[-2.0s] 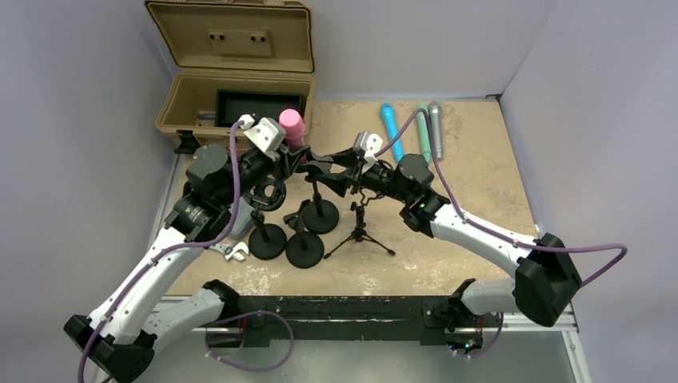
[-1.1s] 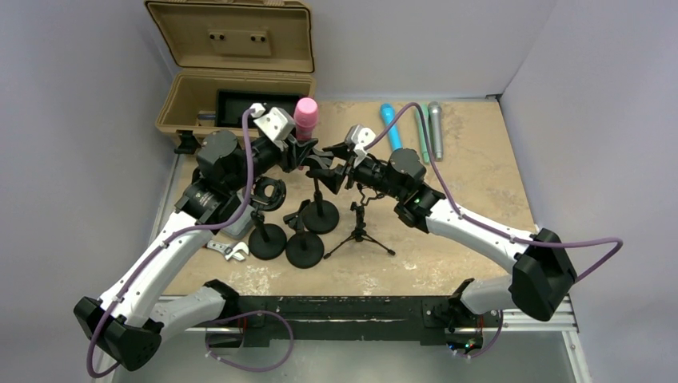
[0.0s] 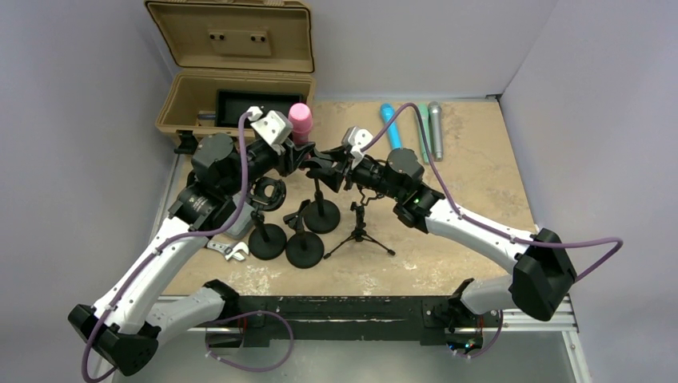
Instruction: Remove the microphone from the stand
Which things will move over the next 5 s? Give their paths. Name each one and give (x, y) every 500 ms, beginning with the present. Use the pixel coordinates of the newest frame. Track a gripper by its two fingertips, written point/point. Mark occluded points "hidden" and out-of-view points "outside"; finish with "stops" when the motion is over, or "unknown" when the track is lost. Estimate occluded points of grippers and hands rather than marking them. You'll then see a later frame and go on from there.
pink microphone: (301, 130) (302, 124) (309, 120) (313, 123) (318, 129) (319, 129) (322, 131) (326, 132) (328, 127) (329, 121) (329, 114)
black round-base microphone stand with clip: (319, 190) (319, 185) (295, 171) (299, 171) (312, 176) (321, 178) (324, 181) (332, 186) (333, 185) stops
robot's left gripper: (304, 132)/(313, 141) (305, 126)/(314, 136) (309, 122)/(319, 133) (313, 123)/(323, 134) (317, 130)/(327, 141) (318, 129)/(328, 140) (320, 131)/(329, 143) (325, 133)/(334, 145) (326, 134)/(334, 145) (325, 133)/(333, 145) (331, 116)/(339, 129)
robot's right gripper: (313, 167)/(320, 154) (309, 167)/(318, 150) (305, 161)/(315, 144) (308, 161)/(318, 145) (311, 165)/(322, 147) (312, 164)/(322, 148) (314, 167)/(329, 143) (320, 170)/(333, 147) (322, 173)/(332, 148) (324, 167)/(329, 154) (318, 163)/(325, 146)

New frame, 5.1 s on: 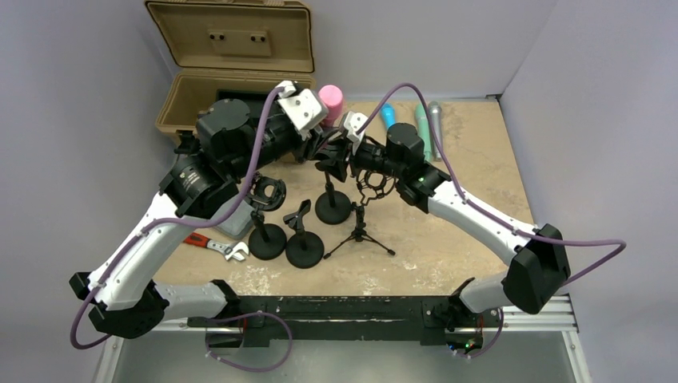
pink microphone: (329, 112) (238, 106) (263, 130) (243, 129) (242, 128) (242, 128) (243, 127) (245, 127) stops
robot's left gripper: (327, 112)/(336, 125) (239, 99)/(255, 108) (261, 124)/(275, 131) (238, 118)/(253, 123) (239, 117)/(255, 122) (239, 117)/(255, 122) (240, 117)/(256, 122) (243, 117)/(258, 122) stops
robot's right gripper: (318, 162)/(325, 145) (317, 152)/(327, 138) (318, 159)/(332, 140) (320, 161)/(338, 142) (321, 132)/(336, 119) (316, 131)/(324, 125) (318, 130)/(324, 126) (310, 133)/(316, 129) (316, 135)/(321, 132) (318, 146)/(322, 143) (312, 146)/(316, 143)

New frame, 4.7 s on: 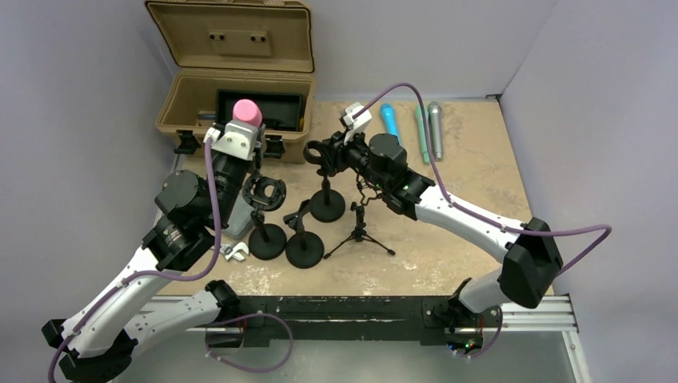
pink microphone: (249, 126) (249, 126) (267, 130) (296, 151) (316, 166) (355, 137) (395, 114) (414, 114) (408, 110) (406, 115) (405, 118)
robot's left gripper: (247, 117)/(262, 123) (247, 117)/(262, 123) (252, 120)/(267, 125) (308, 146)/(317, 157) (334, 168)/(339, 182) (316, 144)/(338, 181) (268, 125)/(305, 144) (270, 125)/(307, 144) stops
robot's right gripper: (318, 147)/(322, 144) (316, 155)/(321, 152) (314, 161)/(325, 154) (320, 179)/(336, 151) (319, 202)/(323, 179) (331, 177)/(336, 166) (423, 126)/(434, 129) (405, 149)/(414, 149) (407, 134)/(415, 133) (405, 139)/(414, 138) (404, 140)/(413, 138)

